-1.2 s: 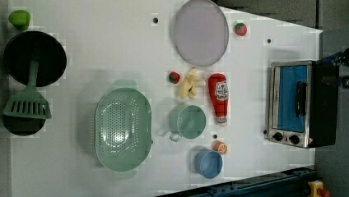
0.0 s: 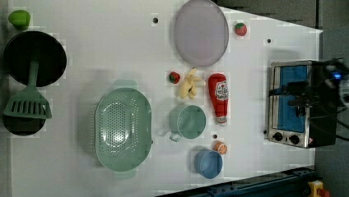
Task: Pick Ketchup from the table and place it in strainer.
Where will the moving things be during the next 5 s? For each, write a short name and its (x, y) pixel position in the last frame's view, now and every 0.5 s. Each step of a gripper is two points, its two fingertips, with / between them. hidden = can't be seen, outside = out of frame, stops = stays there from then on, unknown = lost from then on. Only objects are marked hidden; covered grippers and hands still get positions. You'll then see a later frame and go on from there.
red plush ketchup bottle: (219, 96) (219, 96) (219, 96) (222, 94) (228, 91) (260, 89) (250, 93) (210, 103) (171, 113) (132, 124) (121, 127)
black two-finger gripper: (269, 93)/(288, 103) (241, 93)/(258, 94) (223, 95)/(236, 96) (217, 98)/(230, 99) (220, 97)/(232, 98) (249, 96)/(264, 98) (237, 100)/(253, 103) (198, 110)/(214, 112) (163, 119)/(178, 120) (127, 128)/(142, 128) (162, 118)/(176, 125)

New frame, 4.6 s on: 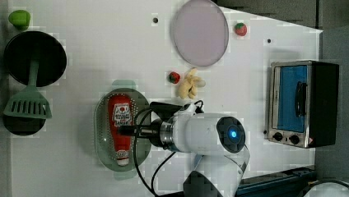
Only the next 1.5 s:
black two-finger gripper: (117, 131)/(132, 131) (180, 113)/(194, 122) (242, 96)/(255, 114) (305, 79)/(317, 106)

